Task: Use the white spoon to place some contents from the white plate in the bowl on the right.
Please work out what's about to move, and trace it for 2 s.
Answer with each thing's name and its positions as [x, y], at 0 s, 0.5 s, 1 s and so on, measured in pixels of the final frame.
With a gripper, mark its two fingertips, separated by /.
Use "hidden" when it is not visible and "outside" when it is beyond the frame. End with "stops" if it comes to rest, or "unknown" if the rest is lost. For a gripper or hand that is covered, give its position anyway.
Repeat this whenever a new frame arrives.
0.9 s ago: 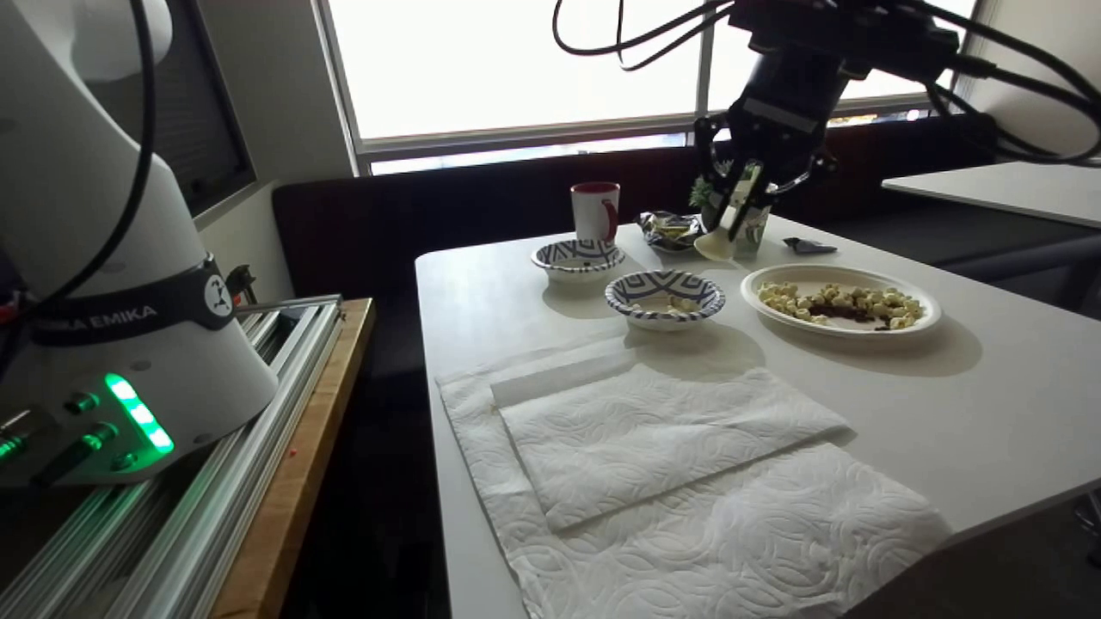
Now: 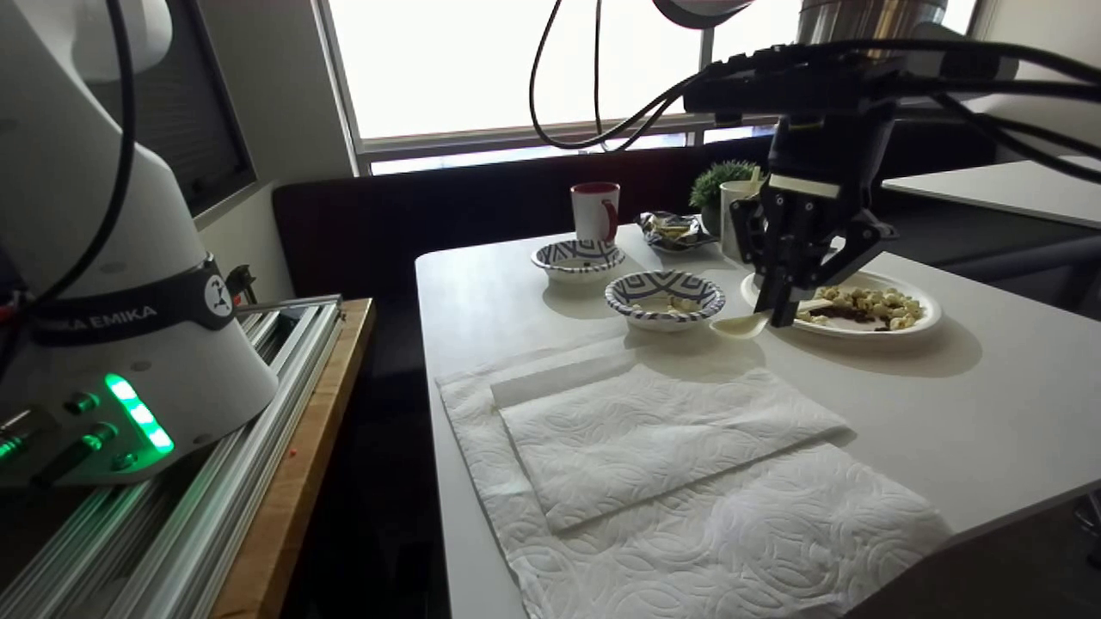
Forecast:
white plastic spoon: [766, 318] [766, 318] [764, 349] [772, 378] [781, 394]
gripper: [782, 324]/[769, 319] [781, 324]/[768, 319] [766, 358]/[755, 351] [790, 380]/[780, 374] [812, 381]/[773, 357]

